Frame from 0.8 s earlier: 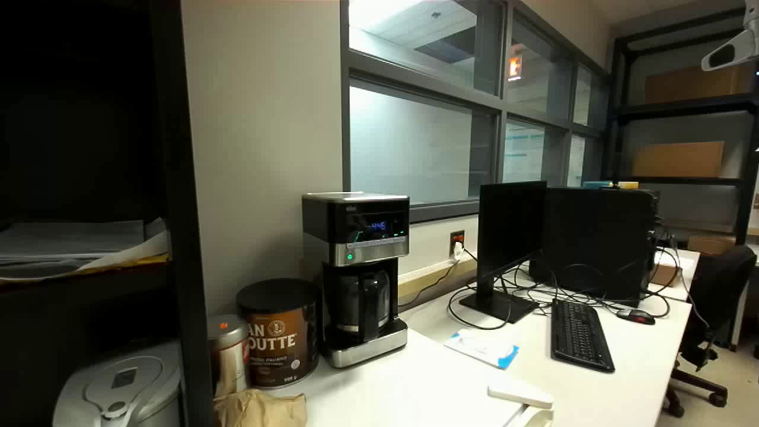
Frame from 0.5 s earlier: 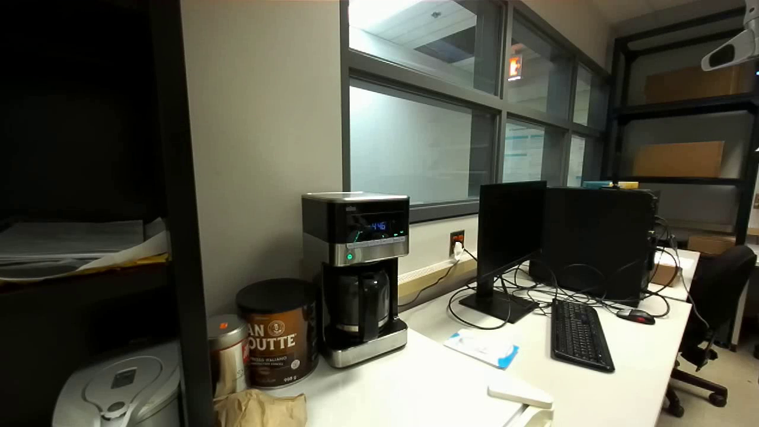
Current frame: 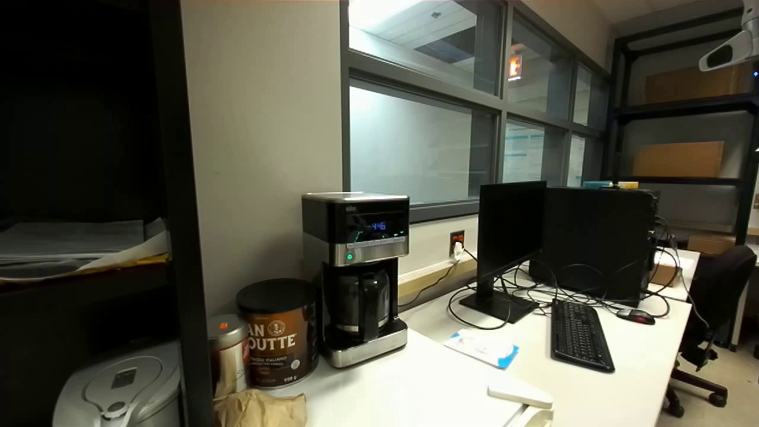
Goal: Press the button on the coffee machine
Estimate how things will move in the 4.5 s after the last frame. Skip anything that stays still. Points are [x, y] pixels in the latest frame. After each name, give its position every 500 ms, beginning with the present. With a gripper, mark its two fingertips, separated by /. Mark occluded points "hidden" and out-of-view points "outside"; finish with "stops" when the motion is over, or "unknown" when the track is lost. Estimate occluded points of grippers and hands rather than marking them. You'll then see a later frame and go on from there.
gripper: outside [726, 186]/[756, 199] [645, 215]/[668, 233] [559, 243]/[566, 254] [488, 248]/[488, 248] [437, 248]/[437, 249] [416, 239]/[416, 239] [406, 239]/[406, 240] stops

